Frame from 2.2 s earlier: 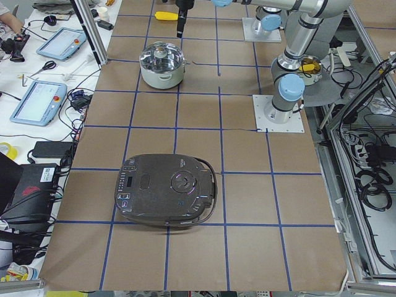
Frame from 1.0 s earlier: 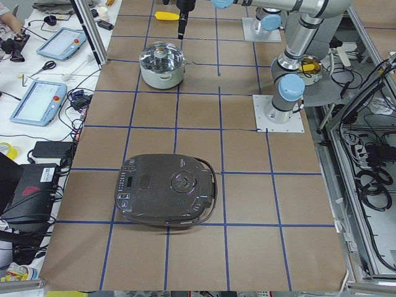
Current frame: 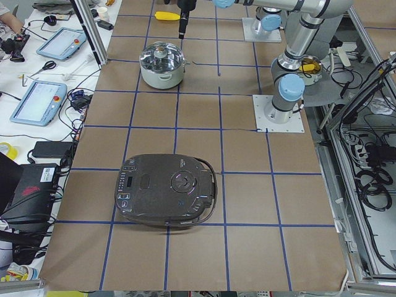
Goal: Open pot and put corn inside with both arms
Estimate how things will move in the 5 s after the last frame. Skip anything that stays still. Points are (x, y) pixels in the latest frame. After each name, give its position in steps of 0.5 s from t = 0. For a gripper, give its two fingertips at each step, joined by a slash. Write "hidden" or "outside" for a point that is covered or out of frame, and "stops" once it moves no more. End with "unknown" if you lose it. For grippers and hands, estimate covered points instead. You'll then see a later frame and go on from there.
glass pot lid: (161, 56) (161, 56) (161, 56) (161, 56) (161, 56) (161, 56) (161, 56) (160, 55) (160, 59) (160, 82) (161, 105)
robot's left gripper: (181, 40)/(183, 28) (180, 40)/(182, 29) (180, 41)/(181, 29) (170, 42)/(171, 30) (159, 52)/(160, 41) (158, 57)/(159, 47) (157, 58)/(158, 50) (158, 56)/(158, 50) (153, 54)/(154, 48) (149, 75)/(151, 68) (156, 104)/(157, 97)
robot's right gripper: outside outside outside outside outside outside outside (170, 10)/(171, 3) (166, 20)/(167, 14) (166, 23)/(167, 18) (164, 19)/(165, 16)

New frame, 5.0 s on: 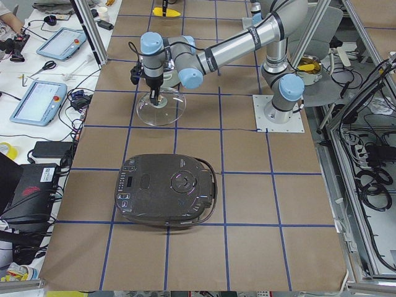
glass pot lid: (161, 106) (164, 114) (167, 121) (169, 127) stops
yellow corn cob: (166, 12) (161, 14) (156, 16) (152, 29) (157, 49) (159, 57) (161, 65) (162, 68) stops
robot's left gripper: (156, 106)/(158, 99) (163, 121)/(164, 114) (164, 123)/(165, 116) (165, 127)/(166, 119) (165, 128)/(166, 118) (162, 124)/(164, 110) (164, 104)/(166, 89) (172, 76)/(173, 62) (179, 54)/(180, 40) (184, 42)/(185, 30) (174, 38)/(176, 26)
robot's right gripper: (164, 19)/(164, 15) (154, 14)/(155, 10) (151, 22)/(152, 19) (150, 38)/(152, 35) (157, 58)/(158, 55) (162, 66)/(163, 63) (162, 63)/(164, 56) (160, 44)/(163, 35) (161, 10)/(163, 2) outside outside

